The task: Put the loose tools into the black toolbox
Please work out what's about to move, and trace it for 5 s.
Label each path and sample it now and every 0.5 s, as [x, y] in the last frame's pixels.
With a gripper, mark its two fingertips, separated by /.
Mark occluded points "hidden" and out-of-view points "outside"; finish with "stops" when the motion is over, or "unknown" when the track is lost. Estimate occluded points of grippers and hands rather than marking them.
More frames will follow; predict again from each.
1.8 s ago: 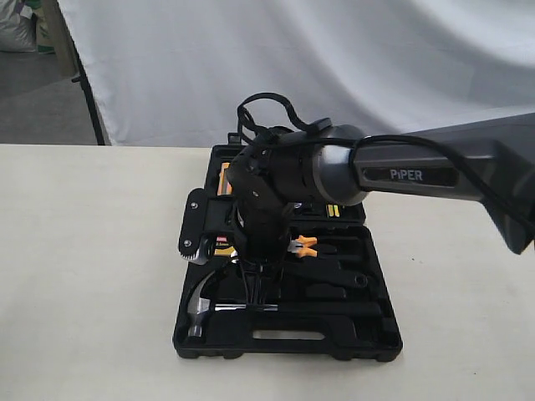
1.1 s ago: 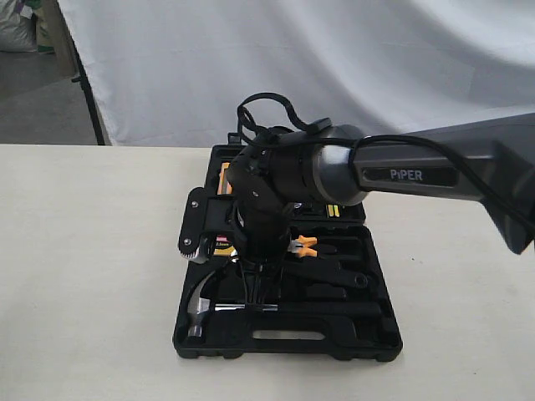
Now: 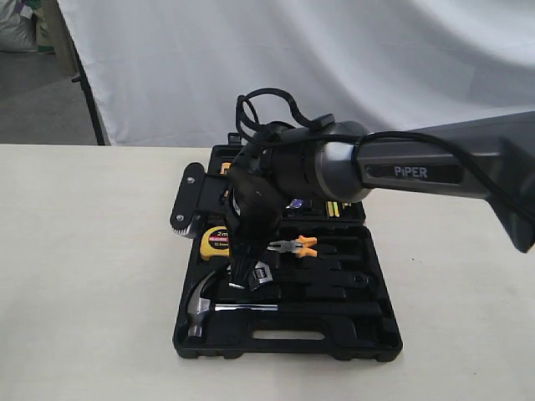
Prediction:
robot's right gripper: [248, 234]/[249, 234] [260, 256]/[260, 256] [254, 222]/[254, 222] [260, 265]/[260, 265] [260, 223]/[260, 223] [282, 274]/[282, 274] [277, 219]/[277, 219] [295, 168]/[295, 168] [339, 204]/[339, 204] [436, 301]/[436, 301] [524, 350]/[524, 350]

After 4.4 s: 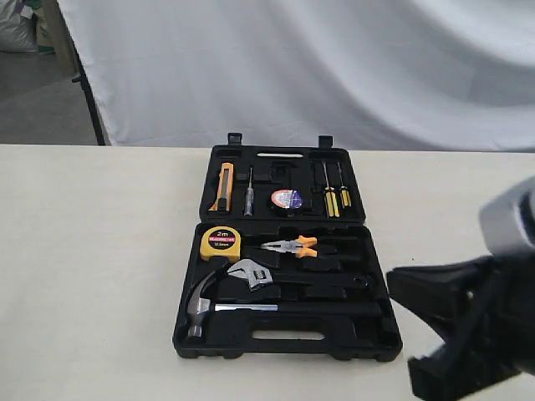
robot's right gripper: [400, 276]/[400, 276] [524, 350]/[524, 350] outside outside stops

